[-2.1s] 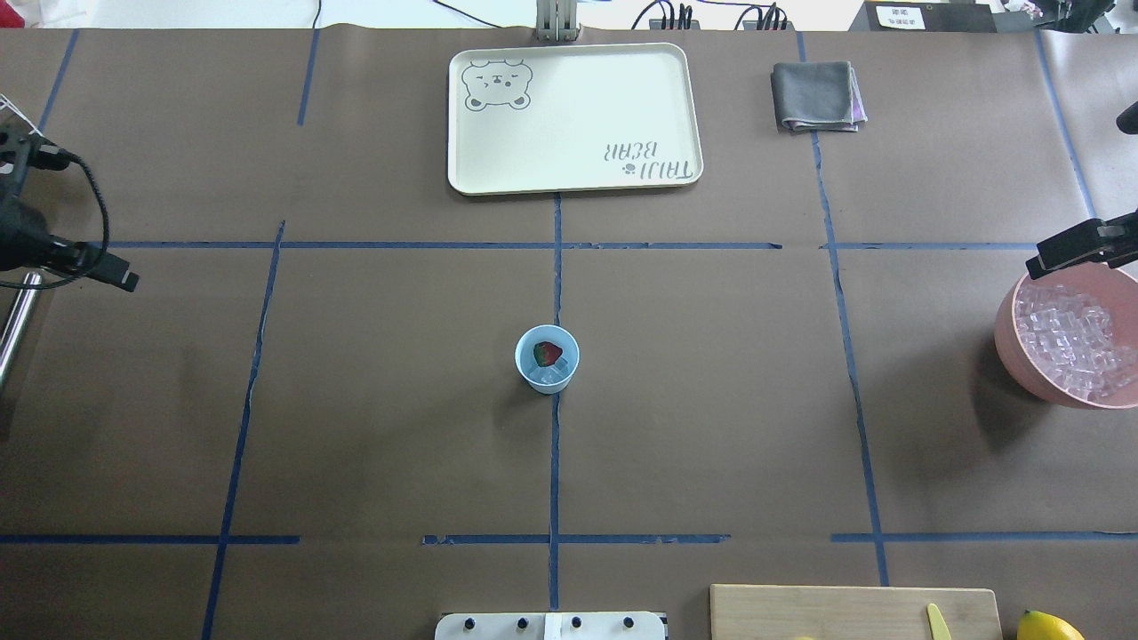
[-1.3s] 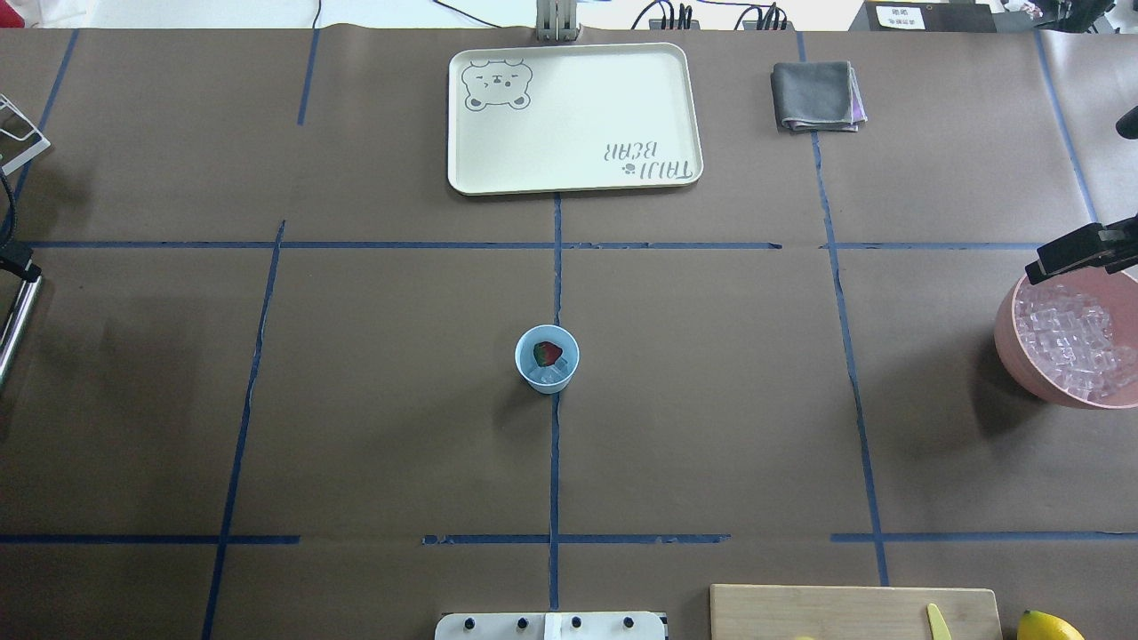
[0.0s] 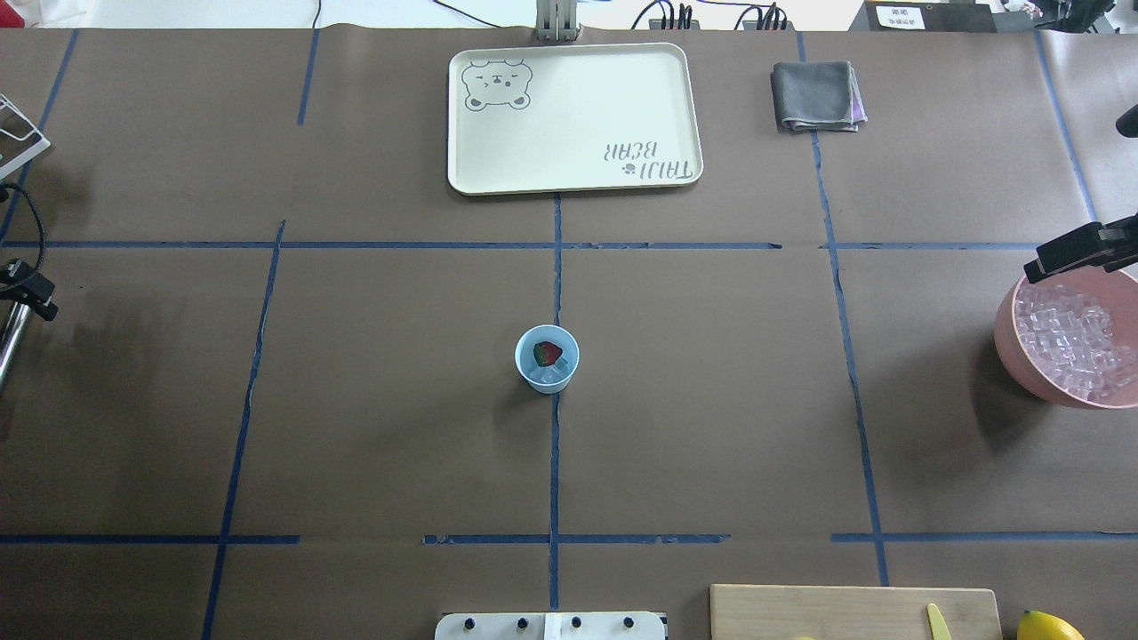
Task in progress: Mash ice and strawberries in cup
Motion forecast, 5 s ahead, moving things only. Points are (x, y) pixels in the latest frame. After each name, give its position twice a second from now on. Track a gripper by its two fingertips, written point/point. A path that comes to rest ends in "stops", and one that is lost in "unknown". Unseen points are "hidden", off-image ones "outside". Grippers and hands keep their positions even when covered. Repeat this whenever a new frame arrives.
steel muddler with black tip: (12, 345) (12, 345) (24, 338) (37, 329) (128, 278) (316, 286) (493, 255) (552, 257) (554, 280) (554, 306) (553, 321)
robot's left gripper: outside/(53, 319) outside/(55, 327) (4, 332)/(51, 333) (45, 313)/(64, 314) (133, 257)/(150, 261) (341, 270)/(359, 279) (504, 228)/(523, 243) (553, 234)/(574, 251) (556, 258)/(575, 276) (558, 287)/(576, 306) (554, 305)/(571, 322)

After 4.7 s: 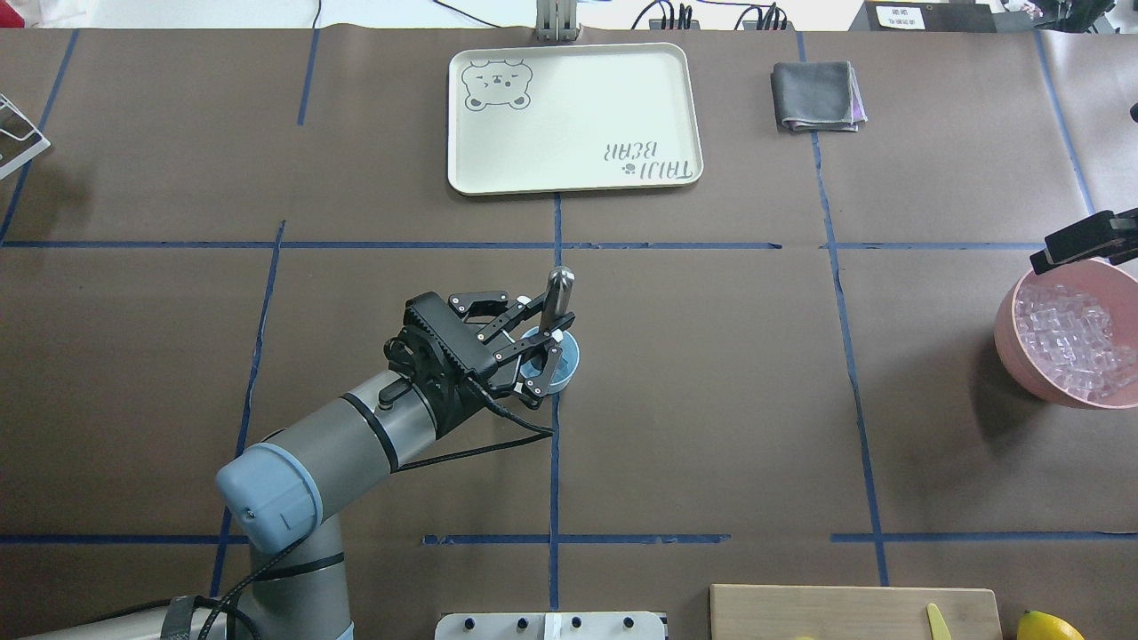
steel muddler with black tip: (553, 316) (553, 324) (561, 320) (569, 293) (534, 251) (364, 216) (220, 242) (100, 292) (4, 335) (5, 345) (7, 347)
robot's left gripper: (555, 298)/(573, 316) (554, 307)/(572, 325) (562, 305)/(579, 323) (578, 266)/(599, 285) (500, 205)/(522, 221) (364, 182)/(385, 194) (158, 213)/(179, 221) (32, 281)/(55, 286) outside/(20, 336) (2, 342)/(25, 345) (5, 341)/(28, 343)

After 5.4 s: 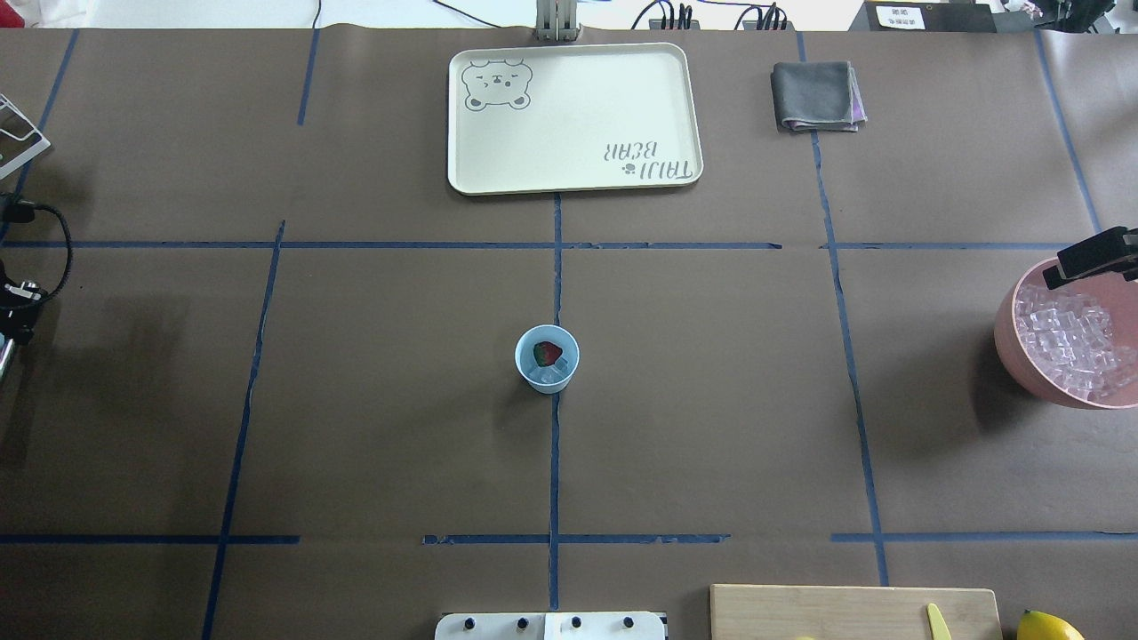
robot's left gripper: (5, 341)/(28, 343) (3, 341)/(30, 343) outside/(50, 320) outside outside outside outside outside outside outside outside
robot's right gripper: (1051, 281)/(1122, 272) (1050, 280)/(1121, 271) (1053, 278)/(1124, 269) (1102, 283)/outside outside outside outside outside stops

